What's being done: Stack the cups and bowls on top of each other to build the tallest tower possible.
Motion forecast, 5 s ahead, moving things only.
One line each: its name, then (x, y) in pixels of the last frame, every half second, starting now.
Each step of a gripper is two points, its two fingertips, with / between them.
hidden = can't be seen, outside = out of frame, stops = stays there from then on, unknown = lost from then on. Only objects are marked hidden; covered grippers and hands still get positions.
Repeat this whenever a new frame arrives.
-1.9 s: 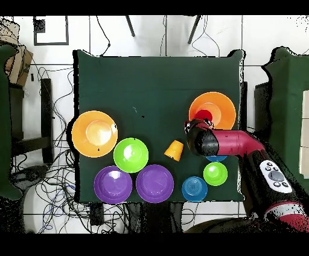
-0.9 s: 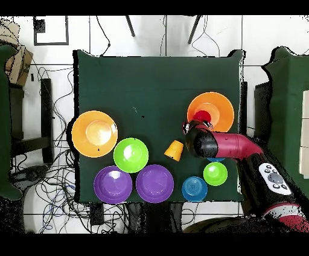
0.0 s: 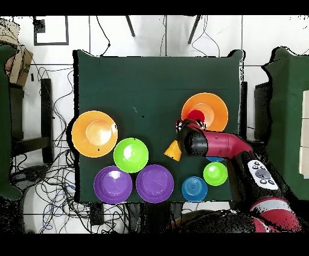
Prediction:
large orange bowl: (205, 116) (203, 116) (202, 116) (200, 116) (199, 116) (198, 116) (192, 116) (182, 115) (168, 114) (160, 113) (161, 113)
red cup: (196, 118) (194, 118) (193, 118) (191, 117) (190, 118) (189, 117) (182, 117) (173, 116) (158, 115) (151, 114) (155, 114)
gripper: (188, 119)/(188, 119) (187, 118)/(187, 118) (185, 118)/(185, 118) (183, 117)/(183, 117) (183, 117)/(183, 117) (182, 117)/(182, 117) (175, 116)/(175, 116) (167, 115)/(167, 115) (152, 114)/(152, 114) (145, 113)/(145, 113) (149, 112)/(149, 112)

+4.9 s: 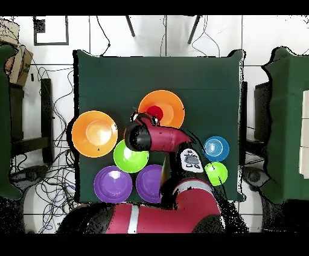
red cup: (154, 114) (159, 114) (163, 114) (164, 116) stops
gripper: (148, 112)/(148, 112) (155, 111)/(155, 111) (156, 114)/(165, 116) (156, 118)/(165, 120) (158, 124)/(167, 126) (161, 125)/(170, 127) (153, 127)/(163, 129) (144, 129)/(153, 130) (142, 132)/(152, 134) (134, 135)/(143, 136) (129, 138)/(139, 138)

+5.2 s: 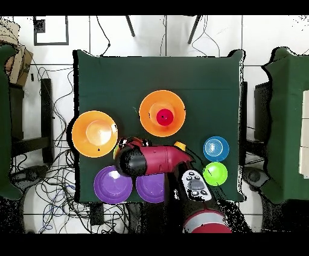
gripper: (133, 139)/(142, 140) (139, 145)/(149, 147) (141, 147)/(151, 149) (143, 150)/(152, 152) (144, 157)/(153, 158) (143, 162)/(152, 163) (144, 161)/(152, 163) (144, 161)/(152, 163) (148, 153)/(156, 155) (159, 145)/(168, 148) (166, 150)/(175, 152)

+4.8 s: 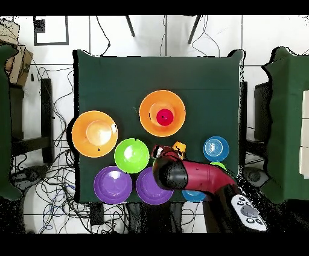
gripper: (162, 145)/(171, 148) (166, 154)/(175, 156) (165, 162)/(174, 164) (177, 163)/(186, 166) (177, 162)/(186, 164) (176, 157)/(185, 159) (181, 154)/(190, 156) (182, 151)/(191, 153) (187, 148)/(196, 150) (194, 144)/(203, 146) (194, 138)/(203, 140)

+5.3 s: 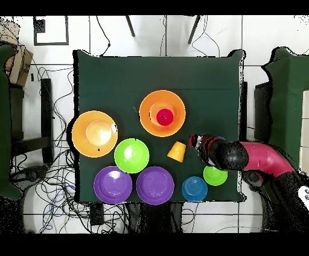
gripper: (193, 136)/(202, 138) (195, 137)/(203, 138) (198, 140)/(207, 142) (199, 140)/(208, 142) (199, 138)/(208, 139) (200, 136)/(208, 137) (198, 134)/(206, 135) (200, 133)/(200, 133) (201, 132)/(204, 132) (207, 129)/(216, 130) (212, 136)/(221, 137)

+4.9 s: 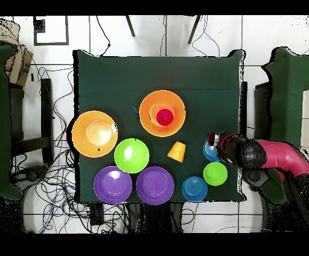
gripper: (212, 134)/(221, 135) (209, 142)/(218, 143) (205, 144)/(214, 145) (199, 145)/(208, 145) (193, 146)/(202, 146) (193, 144)/(201, 144) (202, 142)/(210, 141) (208, 140)/(217, 140) (204, 140)/(214, 140) (204, 141)/(213, 140) (201, 144)/(210, 144)

